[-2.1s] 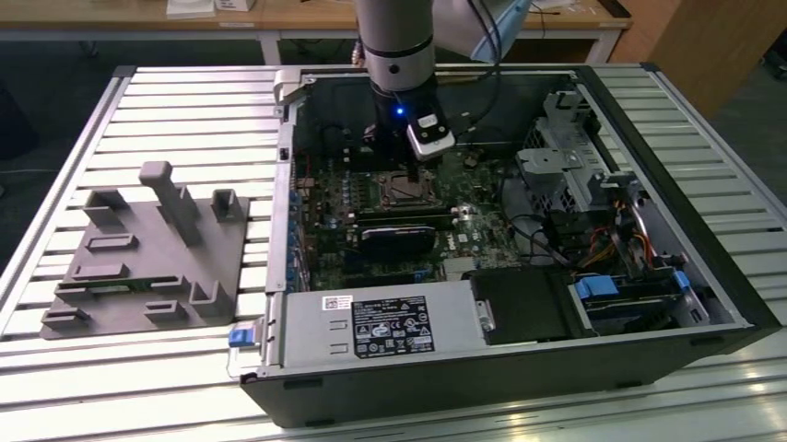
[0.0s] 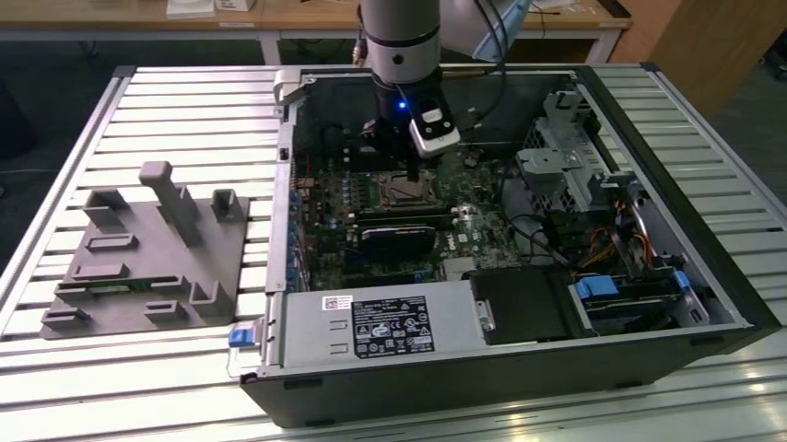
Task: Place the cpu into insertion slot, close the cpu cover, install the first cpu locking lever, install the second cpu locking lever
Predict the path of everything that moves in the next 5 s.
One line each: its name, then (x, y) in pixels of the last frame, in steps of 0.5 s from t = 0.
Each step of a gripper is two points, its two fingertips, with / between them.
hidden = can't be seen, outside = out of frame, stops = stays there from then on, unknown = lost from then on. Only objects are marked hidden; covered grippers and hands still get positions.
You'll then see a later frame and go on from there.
gripper: (415, 184)/(414, 184) (415, 182)/(414, 182) (415, 182)/(414, 182) (415, 184)/(415, 184) (416, 188)/(416, 188) (417, 194)/(417, 193) (418, 198)/(418, 198) (417, 200)/(417, 200) stops

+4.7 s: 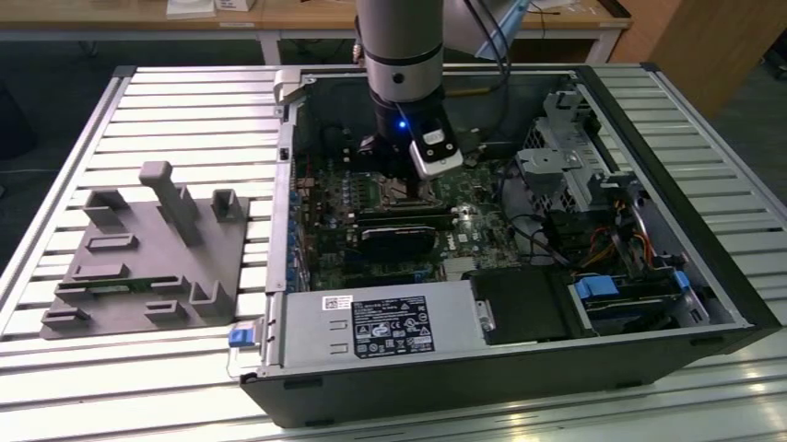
gripper: (414, 201)/(413, 201) (409, 202)/(409, 202) (405, 203)/(405, 203) (402, 204)/(402, 204) (398, 205)/(398, 205) (396, 206)/(396, 206) stops

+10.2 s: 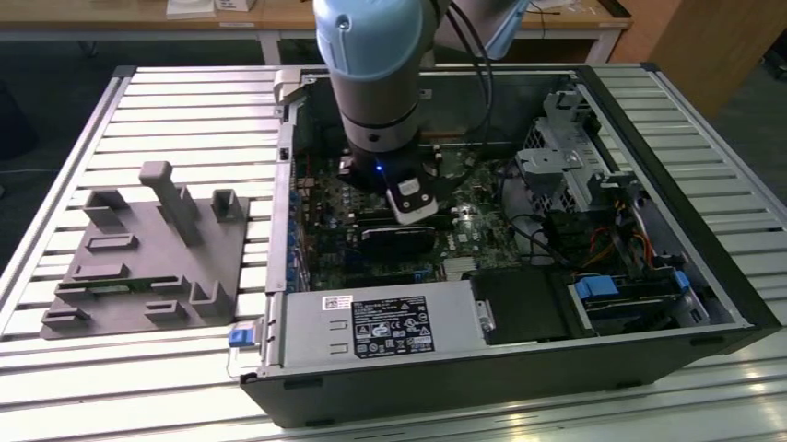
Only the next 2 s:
gripper: (393, 208)/(393, 208) (400, 205)/(400, 205) (404, 200)/(404, 200) (406, 197)/(405, 197) (405, 191)/(405, 191)

